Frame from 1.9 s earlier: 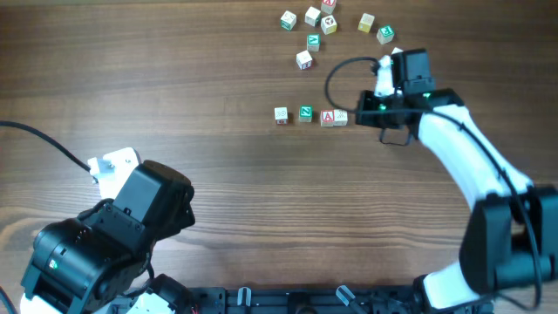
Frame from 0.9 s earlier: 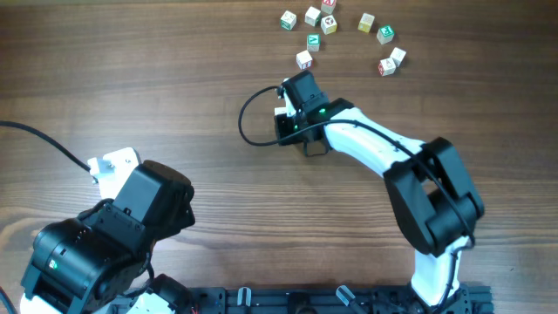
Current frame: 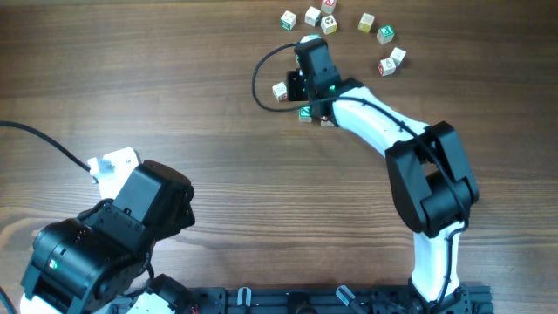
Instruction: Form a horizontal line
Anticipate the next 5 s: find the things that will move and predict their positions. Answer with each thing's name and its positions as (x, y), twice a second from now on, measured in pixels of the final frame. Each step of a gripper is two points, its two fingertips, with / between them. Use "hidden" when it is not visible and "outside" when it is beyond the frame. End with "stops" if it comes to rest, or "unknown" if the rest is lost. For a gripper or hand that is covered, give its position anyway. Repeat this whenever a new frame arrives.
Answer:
white block with blue side: (280, 92) (280, 92) (280, 92) hidden hidden (293, 82) (293, 82) (293, 82) hidden hidden hidden
robot's right gripper: (299, 79)/(300, 79) (304, 89)/(304, 89) (291, 84)/(292, 84) (260, 94)/(270, 92) (273, 100)/(281, 98) (301, 95)/(306, 95) (300, 103)/(304, 102) (298, 101)/(303, 100) (270, 100)/(277, 98) (263, 114)/(270, 112) (268, 115)/(274, 114)

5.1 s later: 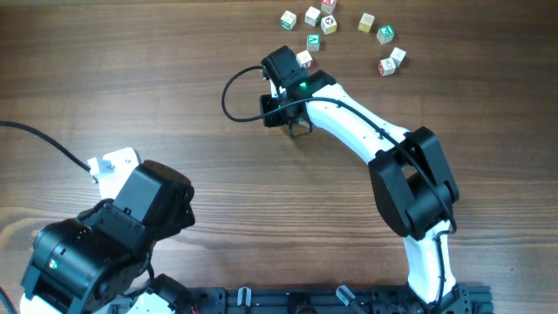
robot's right gripper: (271, 116)/(276, 115) (285, 114)/(287, 113) (292, 118)/(292, 118) (294, 113)/(294, 113) (297, 117)/(297, 117) (299, 115)/(299, 115) (297, 111)/(297, 111) (300, 116)/(300, 116) (302, 117)/(302, 117) (301, 119)/(301, 119) (318, 83)/(319, 83)

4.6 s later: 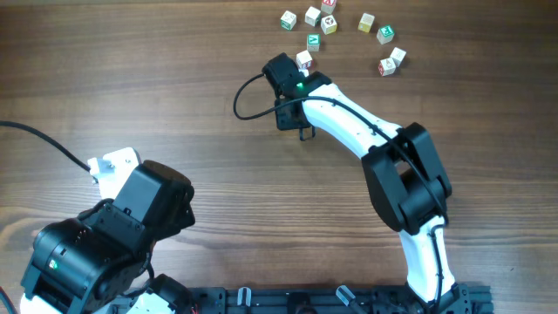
green Z block: hidden hidden (313, 119) (313, 118) (312, 118) (309, 118) (303, 120) (297, 120) (289, 120) stops
red A block: hidden hidden (327, 118) (326, 118) (325, 118) (322, 118) (315, 119) (310, 120) (302, 120) stops
white block with faint picture: hidden hidden (340, 118) (339, 118) (338, 118) (334, 118) (328, 118) (323, 119) (315, 121) stops
robot's right gripper: (298, 117)/(298, 117) (339, 78)/(339, 79) (369, 104)/(369, 105) (354, 117)/(354, 117) (348, 115)/(348, 115) (344, 112)/(344, 112) (337, 112)/(337, 112) (329, 118)/(329, 118) (326, 119)/(326, 119) (324, 116)/(324, 116) (323, 114)/(323, 114)

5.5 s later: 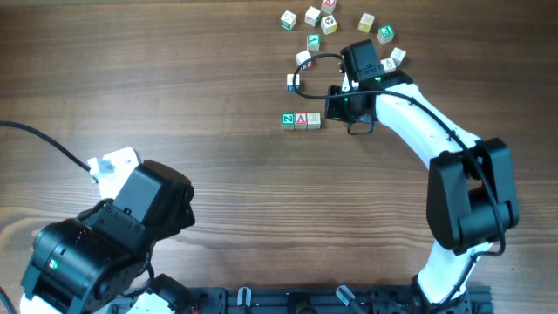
robot's right gripper: (335, 111)/(335, 111) (328, 116)/(328, 116) (327, 123)/(327, 123) (321, 123)/(322, 123) (321, 123)/(322, 123) (349, 126)/(349, 126) (376, 97)/(376, 97) (410, 98)/(411, 98) (446, 112)/(451, 113) (451, 116)/(506, 138) (457, 116)/(516, 141)

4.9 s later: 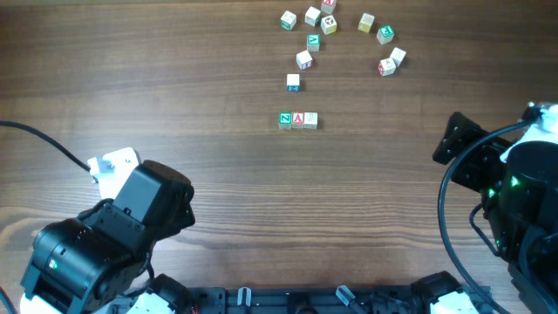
robot's left gripper: (115, 214)/(174, 195) (115, 214)/(174, 195) (115, 214)/(174, 195) (115, 214)/(174, 196) (115, 214)/(174, 196) (115, 214)/(174, 196) (115, 214)/(174, 195) (116, 192)/(171, 168) (117, 186)/(165, 168) (124, 177)/(170, 164) (128, 172)/(174, 162)
robot's right gripper: (455, 116)/(513, 140) (478, 102)/(539, 128) (487, 138)/(535, 156) (447, 146)/(485, 156) (435, 149)/(471, 159) (417, 155)/(459, 161) stops

